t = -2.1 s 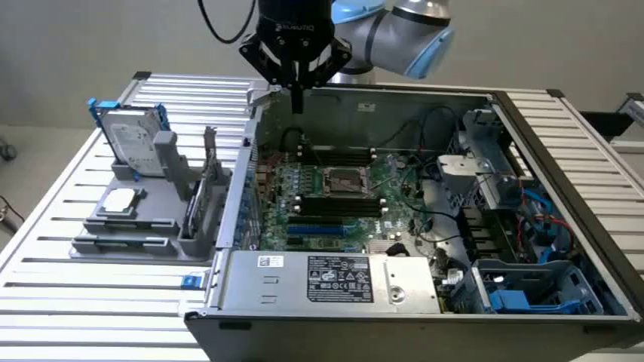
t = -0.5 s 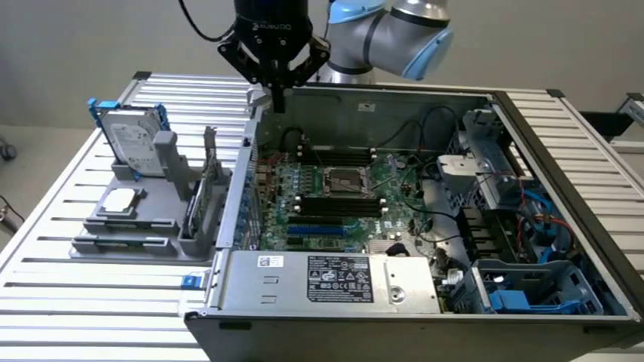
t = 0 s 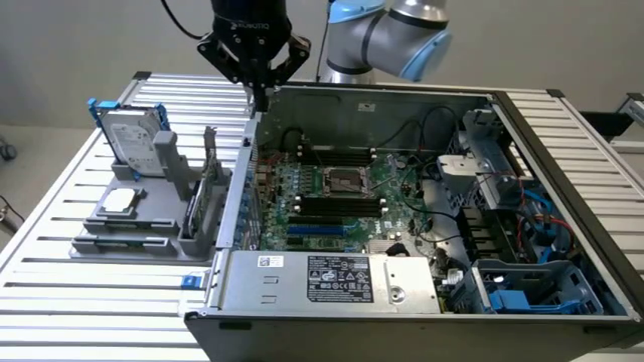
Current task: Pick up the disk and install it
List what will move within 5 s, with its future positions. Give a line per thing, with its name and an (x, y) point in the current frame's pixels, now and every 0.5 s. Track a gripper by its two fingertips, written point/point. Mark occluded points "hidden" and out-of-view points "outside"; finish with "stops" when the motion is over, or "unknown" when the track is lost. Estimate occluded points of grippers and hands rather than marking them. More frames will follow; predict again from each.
gripper: (267, 115)/(267, 115) (250, 113)/(250, 113) (235, 110)/(234, 110) (219, 107)/(219, 107) (204, 103)/(204, 103) (190, 100)/(190, 100) (177, 98)/(176, 98) (163, 96)/(163, 96) (150, 94)/(150, 94) (137, 93)/(137, 93) (126, 91)/(126, 91)

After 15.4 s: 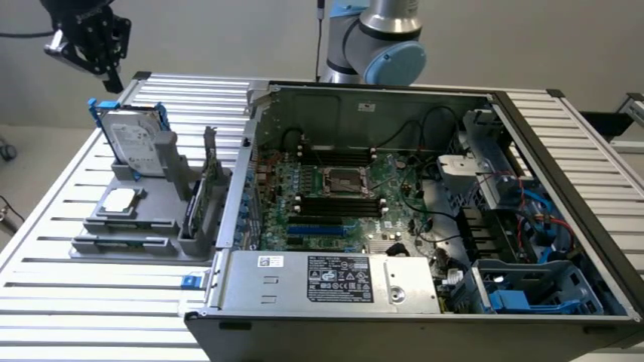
gripper: (119, 96)/(119, 96) (118, 96)/(118, 96) (117, 97)/(117, 97) (116, 97)/(116, 97) (116, 98)/(116, 98) (115, 98)/(115, 98) (114, 98)/(114, 98) (116, 95)/(112, 102) (119, 92)/(109, 107) (119, 94)/(108, 112) (119, 99)/(108, 117)

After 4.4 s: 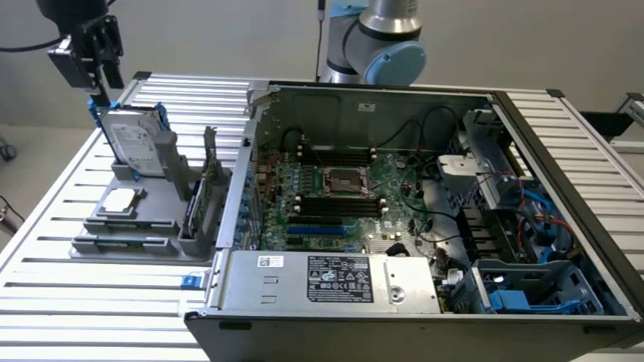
gripper: (119, 93)/(108, 110) (119, 98)/(108, 116) (120, 103)/(109, 121) (118, 107)/(108, 126) (118, 111)/(108, 130) (120, 115)/(110, 134) (122, 119)/(113, 137) stops

